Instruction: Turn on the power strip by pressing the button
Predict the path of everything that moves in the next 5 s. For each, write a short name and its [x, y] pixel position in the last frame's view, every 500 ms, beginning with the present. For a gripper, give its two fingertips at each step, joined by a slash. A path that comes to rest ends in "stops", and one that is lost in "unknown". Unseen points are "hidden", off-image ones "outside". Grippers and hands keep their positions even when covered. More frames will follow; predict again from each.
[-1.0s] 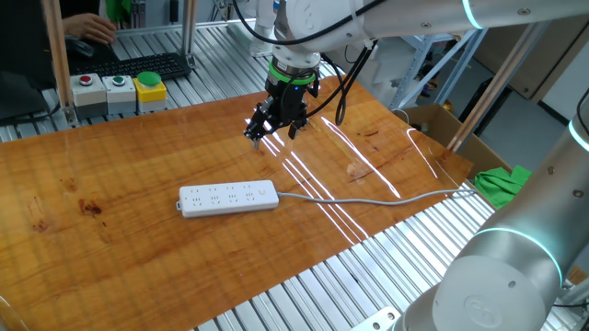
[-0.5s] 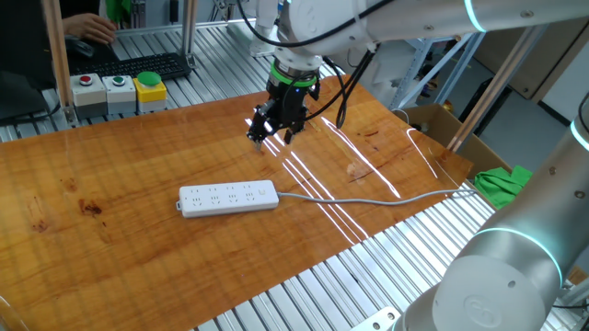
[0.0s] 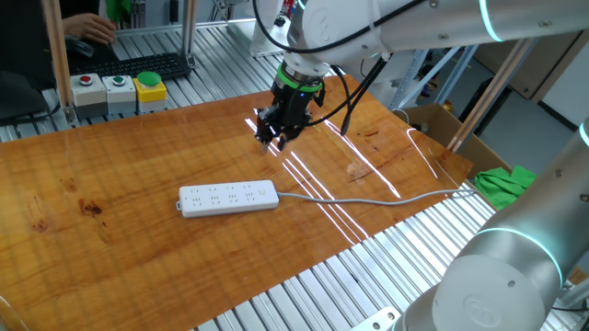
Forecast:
gripper: [264, 152]/[278, 150] [269, 153]/[270, 153] [270, 154]/[270, 154] [271, 155]/[271, 155] [271, 155]/[271, 155] [270, 157]/[270, 157] [269, 159]/[269, 159] [267, 164]/[267, 164] [263, 170]/[266, 170] [261, 175]/[268, 174] [259, 180]/[270, 178]

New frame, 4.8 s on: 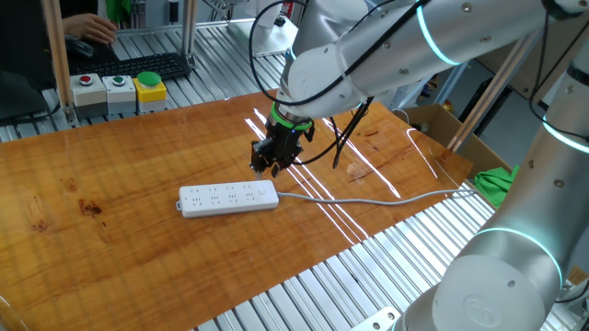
gripper: [259, 178]/[270, 176] [260, 180]/[274, 178] [264, 183]/[277, 181] [265, 187]/[279, 185] [265, 188]/[278, 186] [265, 189]/[278, 187] [264, 190]/[278, 188] [265, 191]/[279, 189] [264, 192]/[277, 190] [262, 189]/[276, 187] [264, 176]/[278, 174]

